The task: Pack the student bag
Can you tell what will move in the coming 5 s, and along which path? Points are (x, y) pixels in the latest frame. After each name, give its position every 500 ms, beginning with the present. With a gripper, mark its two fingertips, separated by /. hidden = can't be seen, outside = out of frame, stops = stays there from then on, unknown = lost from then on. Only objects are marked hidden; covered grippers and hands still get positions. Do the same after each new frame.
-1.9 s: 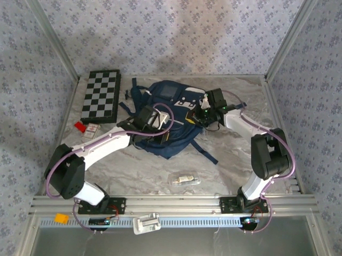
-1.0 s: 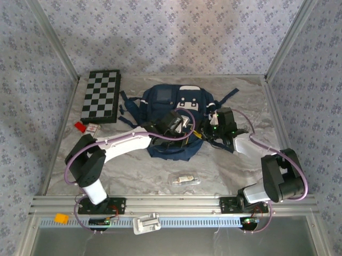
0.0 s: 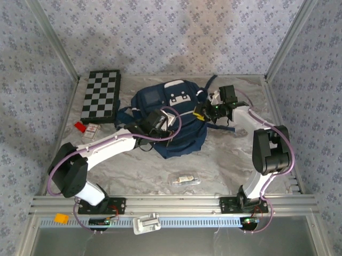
clear plastic stationery case: (185, 180) (185, 180) (185, 180) (185, 180) (185, 180) (185, 180) (185, 180) (185, 180) hidden hidden (187, 170)
robot's left gripper: (171, 136)/(171, 136) (177, 136)/(177, 136) (178, 136)/(178, 136) (159, 136)/(159, 136) (152, 130)/(152, 130) (147, 142)/(155, 142) (141, 155)/(152, 154) (135, 157)/(149, 155) (131, 156)/(145, 153) (132, 157)/(146, 153) (133, 154)/(147, 149)
robot's right gripper: (194, 113)/(196, 115) (190, 120)/(196, 127) (184, 126)/(184, 127) (191, 124)/(191, 124) (184, 123)/(186, 125) (182, 137)/(193, 139) (188, 175)/(205, 168) (185, 187)/(203, 178) (185, 178)/(203, 171) (182, 174)/(197, 169) (184, 179)/(195, 175)

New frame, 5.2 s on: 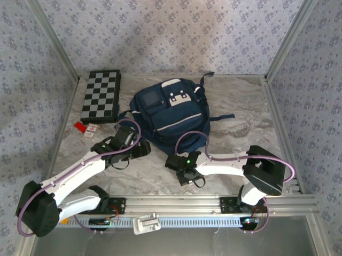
clear plastic stationery case: (187, 170) (189, 167) (200, 155) (209, 151) (208, 149) (201, 138) (195, 125) (193, 122) (188, 120) (182, 121) (177, 118)
robot's left gripper: (133, 153)/(148, 148) (133, 148)/(148, 145) (154, 125)/(168, 131) (173, 124)/(184, 135) (173, 120)/(179, 127) (177, 119)/(177, 119) (179, 111)/(179, 111) (178, 111)/(178, 111) (178, 112)/(178, 112) (176, 111)/(176, 111) (174, 112)/(174, 112)
robot's right gripper: (184, 179)/(193, 175) (185, 177)/(193, 174) (199, 164)/(207, 163) (207, 158)/(215, 159) (205, 157)/(213, 157) (196, 145)/(204, 146) (192, 130)/(200, 131) (186, 125)/(198, 128) (185, 126)/(192, 129) (177, 120)/(184, 124) (174, 120)/(180, 123)

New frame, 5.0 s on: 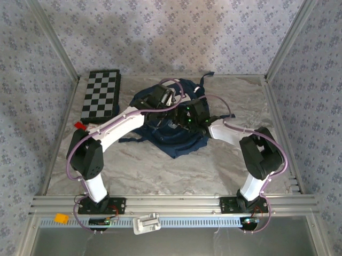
navy blue backpack: (170, 116) (170, 118) (172, 118) (174, 118) (176, 119) (181, 121) (185, 122) (186, 123) (186, 123) (181, 123) (181, 119)
robot's left gripper: (174, 112)/(174, 112) (173, 116)/(178, 115) (146, 118)/(154, 113) (151, 122)/(156, 119) (169, 127)/(170, 127) (177, 130)/(177, 130) (178, 131)/(179, 131) (179, 130)/(179, 130) (178, 129)/(178, 129) (170, 127)/(170, 127) (165, 119)/(166, 119)
robot's right gripper: (175, 120)/(181, 123) (179, 125)/(188, 128) (182, 137)/(192, 140) (181, 136)/(191, 139) (194, 120)/(208, 125) (193, 141)/(207, 143) (182, 143)/(188, 145) (187, 143)/(191, 145) (187, 143)/(190, 144) (194, 145)/(194, 145) (185, 144)/(185, 144)

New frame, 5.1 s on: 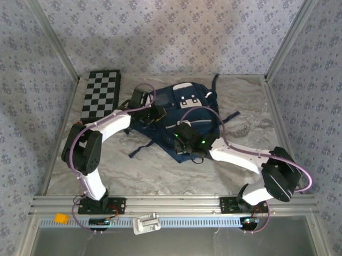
navy blue backpack: (181, 118) (182, 119) (182, 119) (178, 121) (177, 121) (176, 121) (175, 121) (175, 121) (175, 121) (175, 119) (175, 118)
robot's left gripper: (162, 116)/(165, 114) (160, 135)/(165, 129) (168, 132)/(169, 131) (156, 127)/(156, 127) (149, 123)/(149, 123) (148, 125)/(155, 118) (169, 138)/(174, 130) (167, 140)/(172, 129) (171, 139)/(175, 133) (170, 133)/(170, 133) (168, 131)/(169, 130)
robot's right gripper: (179, 143)/(179, 143) (176, 144)/(176, 144) (176, 144)/(176, 144) (191, 142)/(191, 142) (201, 135)/(201, 135) (191, 142)/(192, 142) (195, 139)/(195, 139) (195, 139)/(195, 139) (195, 139)/(195, 139) (200, 132)/(200, 132) (200, 127)/(202, 127)

